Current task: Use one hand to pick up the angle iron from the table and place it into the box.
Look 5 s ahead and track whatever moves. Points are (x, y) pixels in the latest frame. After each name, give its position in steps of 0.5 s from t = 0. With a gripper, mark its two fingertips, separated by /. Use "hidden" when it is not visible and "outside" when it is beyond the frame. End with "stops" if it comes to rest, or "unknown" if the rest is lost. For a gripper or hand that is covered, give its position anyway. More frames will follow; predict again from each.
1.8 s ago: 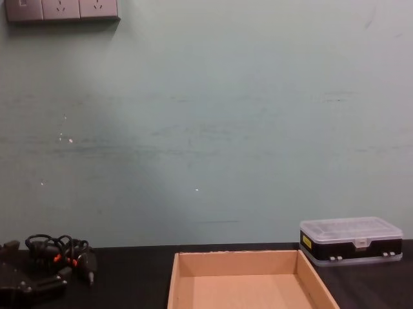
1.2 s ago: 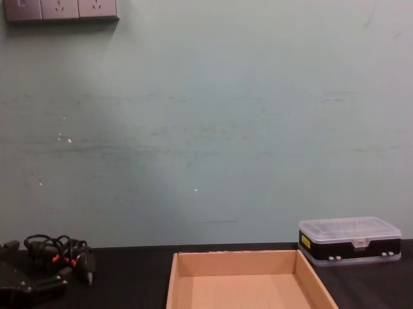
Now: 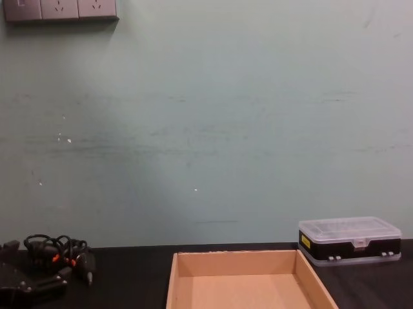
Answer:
silver metal angle iron: hidden hidden hidden (336, 272) (319, 274) (299, 284) (293, 294) (291, 301) stops
robot's right gripper: outside outside outside (327, 276)/(337, 255) (296, 276)/(307, 257) (277, 287)/(288, 269) (274, 296)/(285, 278) (276, 301)/(296, 269) (287, 282)/(314, 247) (307, 265)/(335, 231) outside/(351, 259)

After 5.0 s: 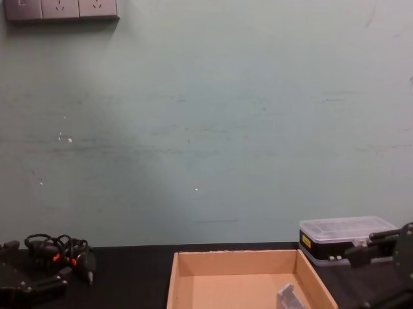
robot's right gripper: outside/(351, 259) outside/(350, 291) outside outside outside outside outside outside outside (298, 300)/(297, 294) (268, 258)/(269, 253)

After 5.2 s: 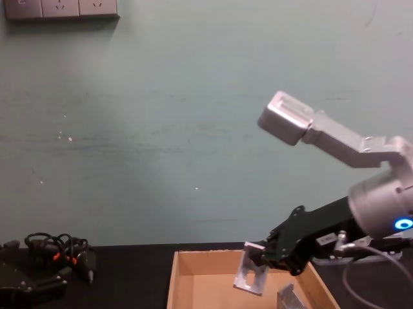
silver metal angle iron: (252, 269) (241, 287) (237, 303) stops
robot's right gripper: (255, 258)/(257, 253) (243, 277)/(244, 273) (240, 290)/(244, 281) (237, 284)/(250, 256) (245, 253)/(273, 217) (280, 236)/(314, 205) (313, 291)/(340, 252) outside outside outside outside

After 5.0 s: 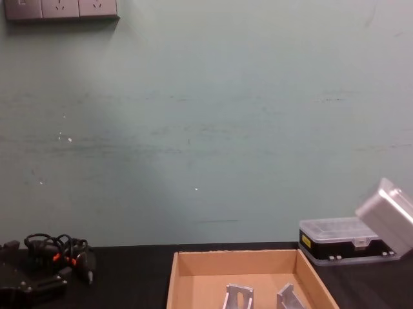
silver metal angle iron: hidden hidden hidden hidden (275, 273) (275, 252) (271, 236) (264, 250) (264, 264) (264, 277) (265, 285)
robot's right gripper: outside outside outside outside outside/(278, 308) (279, 232)/(298, 221) (263, 234)/(282, 224) (254, 252)/(272, 242) (253, 266)/(270, 255) (253, 274)/(270, 263) (248, 278)/(278, 258)

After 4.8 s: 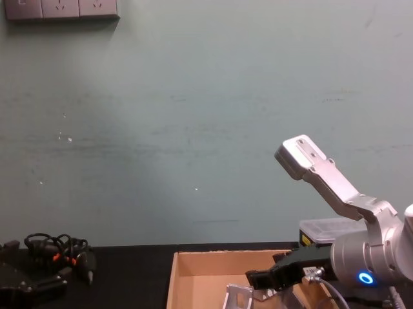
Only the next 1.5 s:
robot's right gripper: (251, 279)/(275, 262) (248, 267)/(286, 243) (264, 241)/(304, 217) (297, 229)/(340, 201)

